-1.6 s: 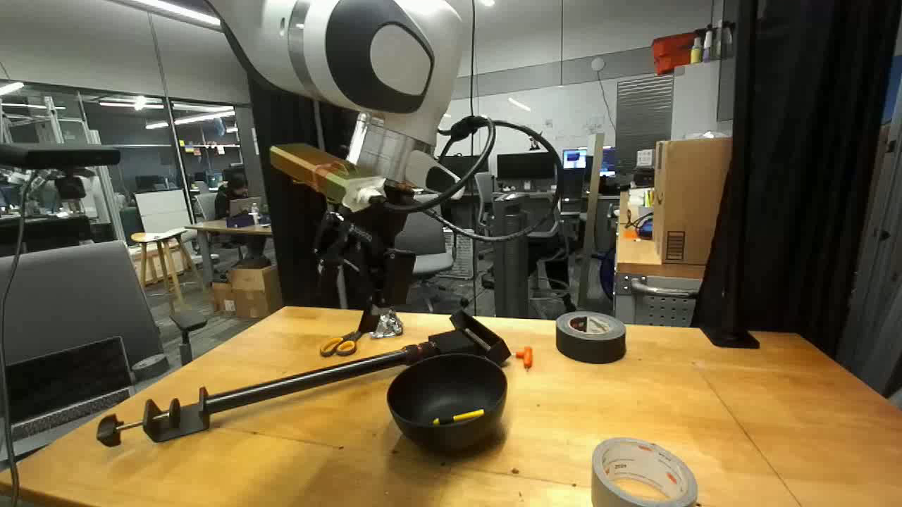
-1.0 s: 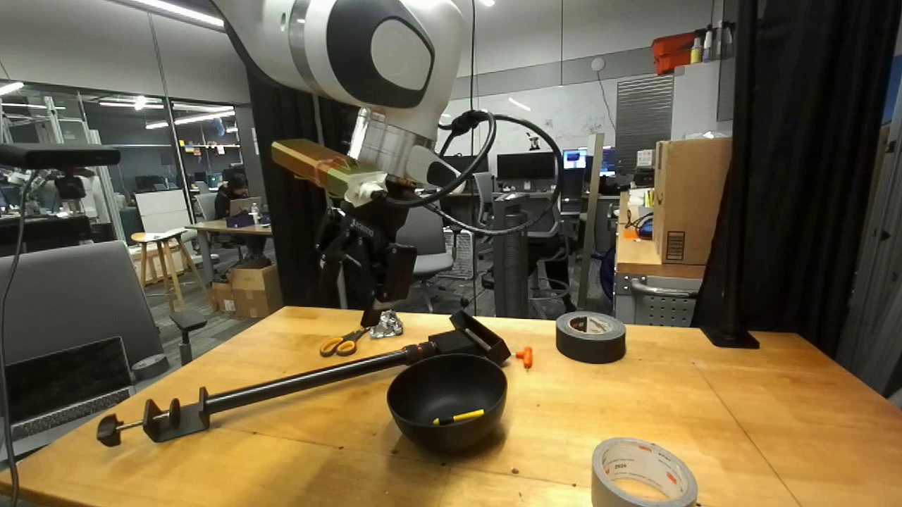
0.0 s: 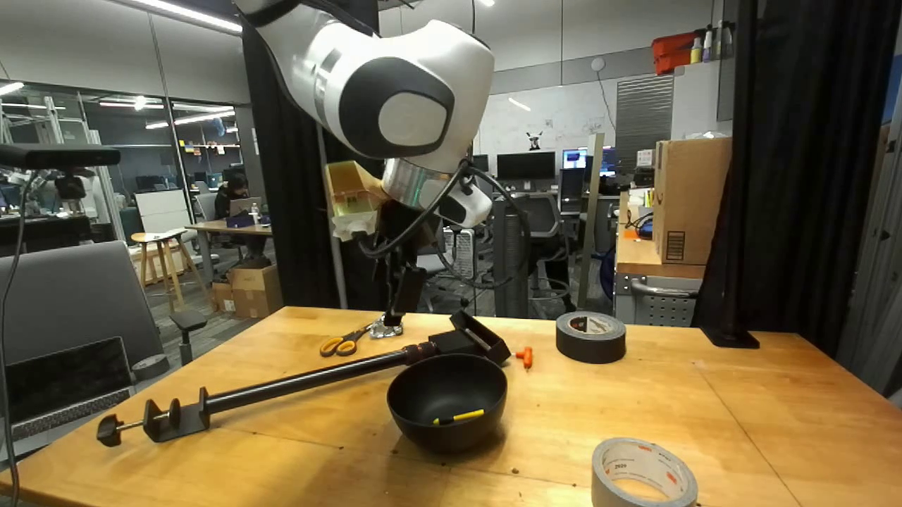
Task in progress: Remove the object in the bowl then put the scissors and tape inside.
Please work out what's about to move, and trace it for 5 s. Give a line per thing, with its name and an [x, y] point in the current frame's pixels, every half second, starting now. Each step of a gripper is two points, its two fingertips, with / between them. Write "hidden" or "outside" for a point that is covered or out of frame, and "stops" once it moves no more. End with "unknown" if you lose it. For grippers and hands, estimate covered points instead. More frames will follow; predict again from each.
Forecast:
yellow and black screwdriver: [452, 418] [452, 418] [452, 418] [452, 418] [452, 419] [452, 417] [452, 409] [455, 366] [485, 318] [542, 317] [548, 348]
gripper: [392, 323]/[380, 283] [426, 362]/[416, 321] [448, 406]/[438, 363] [461, 442]/[451, 397] [462, 440]/[454, 406] [462, 421]/[460, 413] [462, 418]/[461, 412] [465, 375]/[464, 370] [499, 320]/[497, 314] [568, 330]/[566, 324] [582, 365]/[580, 359]

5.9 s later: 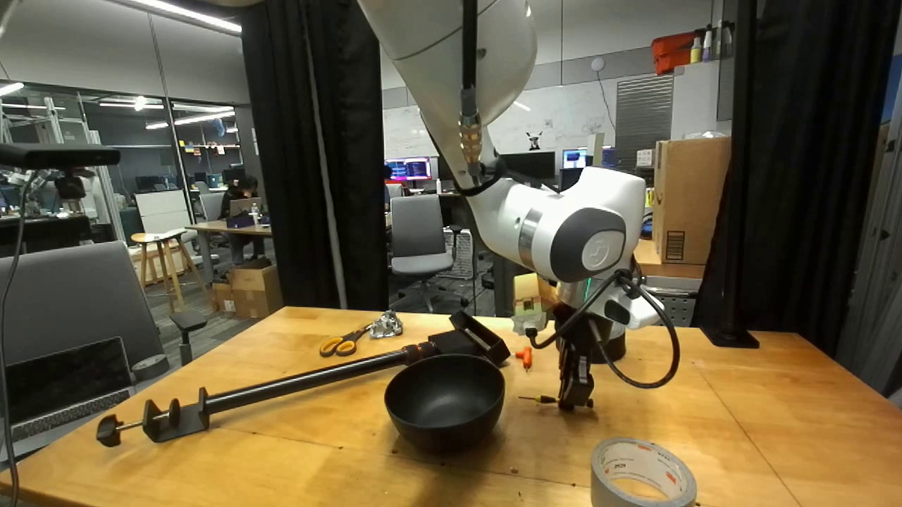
grey duct tape roll: [643, 482] [643, 482] [643, 482] [643, 482] [643, 482] [643, 482] [643, 482] [643, 482] [650, 478] [661, 469] [639, 440]
gripper: [566, 411]/[565, 405] [570, 407]/[567, 395] [591, 382]/[582, 349] [616, 382]/[603, 338] [591, 422]/[581, 375] [600, 463]/[590, 410] [610, 481]/[598, 425] [626, 484]/[610, 429] [646, 489]/[629, 447] [649, 468]/[645, 458] [642, 436]/[638, 428]

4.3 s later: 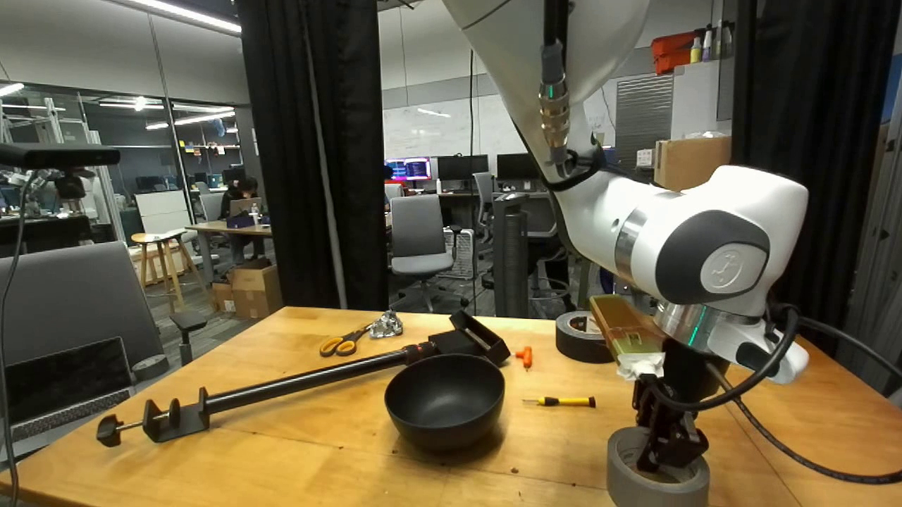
grey duct tape roll: [657, 473] [664, 458] [589, 403] [515, 360] [462, 352] [441, 365] [433, 386] [437, 395] [440, 401] stops
gripper: [647, 474]/[639, 454] [651, 453]/[647, 444] [595, 396]/[591, 388] [500, 353]/[497, 347] [450, 348]/[447, 342] [429, 357]/[426, 352] [424, 374]/[417, 361] [434, 373]/[415, 343] [429, 325]/[415, 307] [403, 294]/[380, 274] [342, 294]/[312, 279]

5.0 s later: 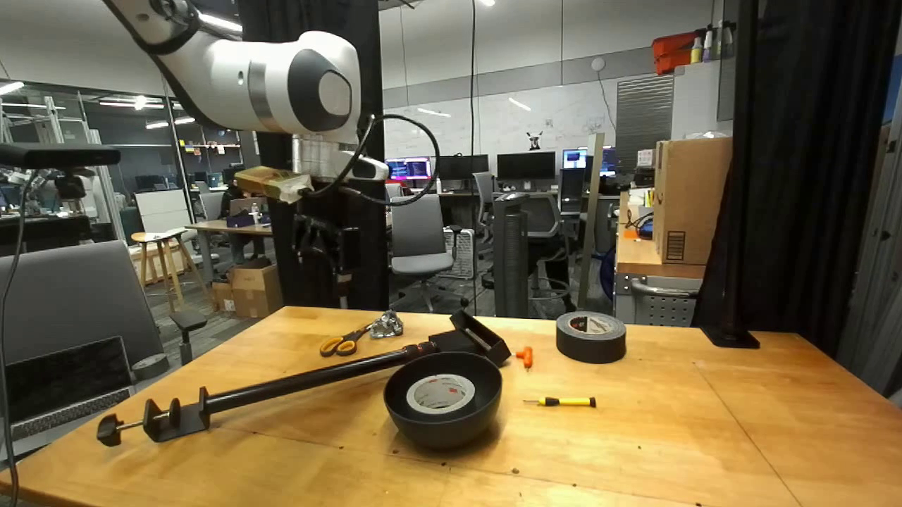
gripper: [342, 294]/[312, 279] [282, 337]/[245, 331] [279, 319]/[249, 312] [316, 312]/[286, 307] [313, 326]/[282, 324] [333, 337]/[301, 338] [350, 338]/[316, 340] [353, 343]/[319, 345] [356, 344]/[323, 346] [352, 346]/[332, 348] [356, 345]/[337, 346]

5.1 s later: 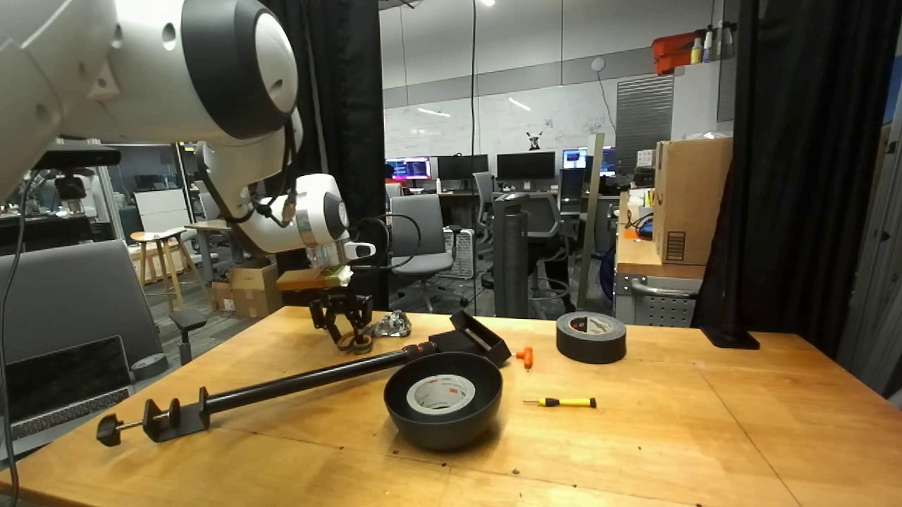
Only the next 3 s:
orange-handled scissors: [364, 337] [390, 300] [441, 301] [470, 342] [456, 365] [451, 389] [450, 390]
gripper: [361, 341]/[341, 342] [385, 306]/[366, 306] [435, 312]/[414, 310] [465, 357]/[442, 349] [440, 373]/[418, 362] [432, 378]/[400, 361] [432, 378]/[400, 361]

